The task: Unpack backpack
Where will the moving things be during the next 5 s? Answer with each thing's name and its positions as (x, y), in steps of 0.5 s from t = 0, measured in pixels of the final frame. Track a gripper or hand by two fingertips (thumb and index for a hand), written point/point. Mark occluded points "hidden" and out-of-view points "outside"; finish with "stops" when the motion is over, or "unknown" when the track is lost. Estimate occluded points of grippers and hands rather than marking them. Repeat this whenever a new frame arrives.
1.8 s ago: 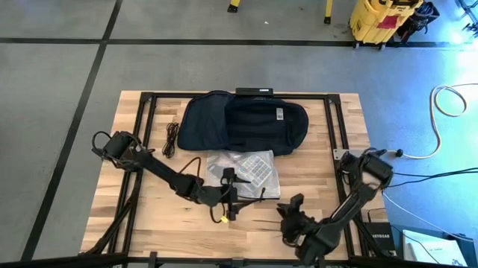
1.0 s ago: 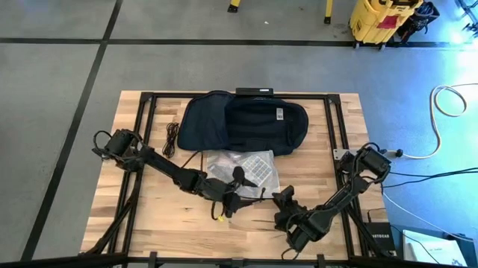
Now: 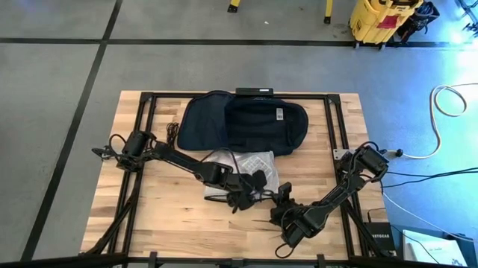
robot's left gripper: (264, 191)/(255, 197) (267, 190)/(261, 193) (268, 194)/(262, 195) (266, 202)/(263, 202) (265, 202)/(265, 202) (263, 198)/(263, 198) (258, 192)/(258, 192) (254, 190)/(254, 190) (245, 192)/(245, 192) (238, 195)/(238, 195) (239, 207)/(239, 208)

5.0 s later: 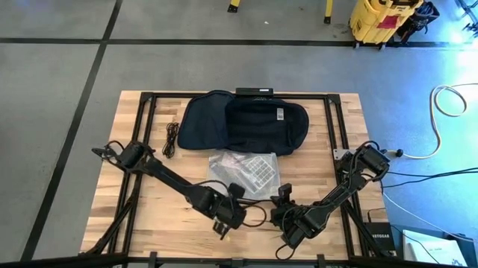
robot's left gripper: (239, 207)/(239, 208) (246, 205)/(245, 218) (246, 203)/(247, 214) (245, 208)/(245, 211) (242, 208)/(242, 208) (236, 207)/(236, 207) (225, 209)/(225, 209) (213, 209)/(213, 209) (207, 210)/(207, 210) (197, 209)/(197, 209) (186, 203)/(186, 203)

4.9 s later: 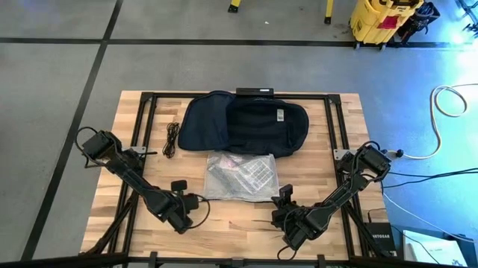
translucent plastic pouch: (241, 176) (240, 177) (240, 177) (240, 177) (241, 178) (245, 180) (250, 185) (258, 184) (265, 160) (270, 132) (263, 115)
robot's left gripper: (188, 204)/(188, 204) (182, 201)/(182, 201) (200, 200)/(201, 207) (204, 187)/(205, 200) (207, 188)/(208, 194) (214, 194)/(214, 194) (220, 190)/(220, 190) (229, 177)/(229, 177) (237, 152)/(237, 152) (245, 119)/(245, 119) (247, 103)/(247, 103)
robot's right gripper: (272, 199)/(272, 199) (272, 199)/(272, 199) (270, 202)/(270, 202) (270, 202)/(270, 202) (269, 202)/(269, 202) (269, 201)/(269, 201) (270, 202)/(270, 202) (277, 192)/(277, 192) (290, 166)/(290, 166) (296, 130)/(296, 130) (285, 109)/(285, 109)

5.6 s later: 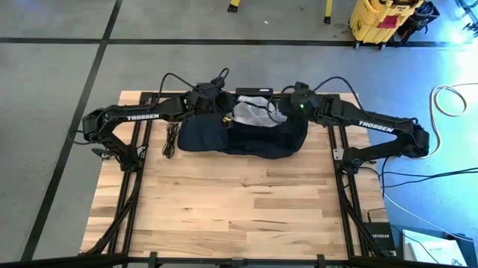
navy blue backpack: (243, 124) (243, 125) (243, 126) (243, 126) (243, 127) (242, 127) (242, 127) (243, 127) (243, 128) (242, 130) (240, 138)
translucent plastic pouch: (258, 112) (261, 114) (259, 122) (258, 125) (258, 126) (257, 125) (257, 124) (258, 124) (258, 124) (257, 127) (256, 134)
robot's left gripper: (242, 101)/(242, 101) (245, 105)/(245, 105) (240, 119)/(240, 119) (233, 135)/(233, 135) (233, 139)/(233, 139) (232, 138)/(232, 138) (231, 137)/(231, 140) (240, 140)/(241, 150) (234, 148)/(235, 155) (231, 149)/(231, 156) (230, 154)/(230, 162)
robot's right gripper: (279, 103)/(279, 103) (283, 102)/(283, 102) (282, 119)/(282, 119) (282, 132)/(282, 132) (280, 138)/(280, 138) (286, 135)/(286, 135) (283, 140)/(284, 135) (276, 150)/(278, 139) (281, 160)/(281, 151) (280, 158)/(282, 149) (282, 165)/(282, 160)

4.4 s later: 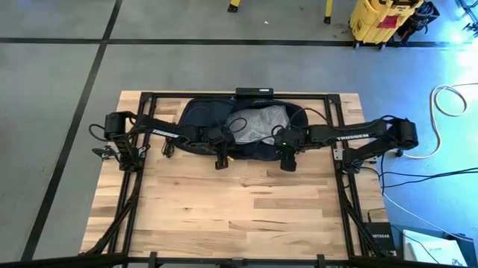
navy blue backpack: (243, 129) (240, 137) (238, 144) (238, 170) (239, 180) stops
translucent plastic pouch: (257, 125) (257, 133) (256, 140) (258, 167) (260, 176) stops
robot's left gripper: (231, 149)/(231, 156) (230, 153)/(231, 160) (227, 169)/(227, 176) (224, 197)/(224, 205) (226, 210)/(225, 219) (236, 200)/(235, 209) (243, 130)/(244, 138) (252, 87)/(253, 94) (249, 86)/(249, 93) (242, 85)/(243, 96) (246, 88)/(246, 99)
robot's right gripper: (279, 156)/(281, 147) (282, 164)/(282, 157) (283, 176)/(283, 176) (286, 204)/(286, 204) (290, 216)/(290, 215) (285, 217)/(285, 204) (284, 208)/(285, 193) (286, 207)/(286, 191) (285, 197)/(287, 182) (283, 191)/(284, 176) (281, 192)/(282, 178)

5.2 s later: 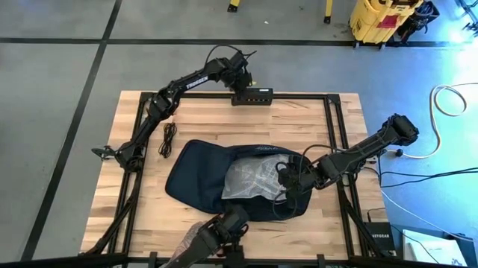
black rectangular hub box: (254, 96) (253, 98) (252, 107) (254, 114) (259, 124) (263, 140) (266, 159) (260, 165) (250, 165) (244, 167) (243, 169)
human hand: (214, 238)/(205, 222) (214, 241)/(205, 226) (211, 257)/(201, 244) outside outside outside outside outside outside outside outside
robot's left gripper: (245, 89)/(245, 101) (245, 95)/(245, 100) (242, 104)/(243, 110) (243, 110)/(244, 116) (246, 115)/(246, 122) (249, 146)/(249, 155) (251, 162)/(252, 172) (247, 161)/(248, 169) (238, 162)/(238, 169) (232, 166)/(233, 172) (232, 172)/(233, 187)
robot's right gripper: (281, 191)/(282, 177) (281, 191)/(282, 177) (282, 191)/(283, 177) (286, 192)/(286, 177) (294, 193)/(293, 177) (300, 204)/(299, 188) stops

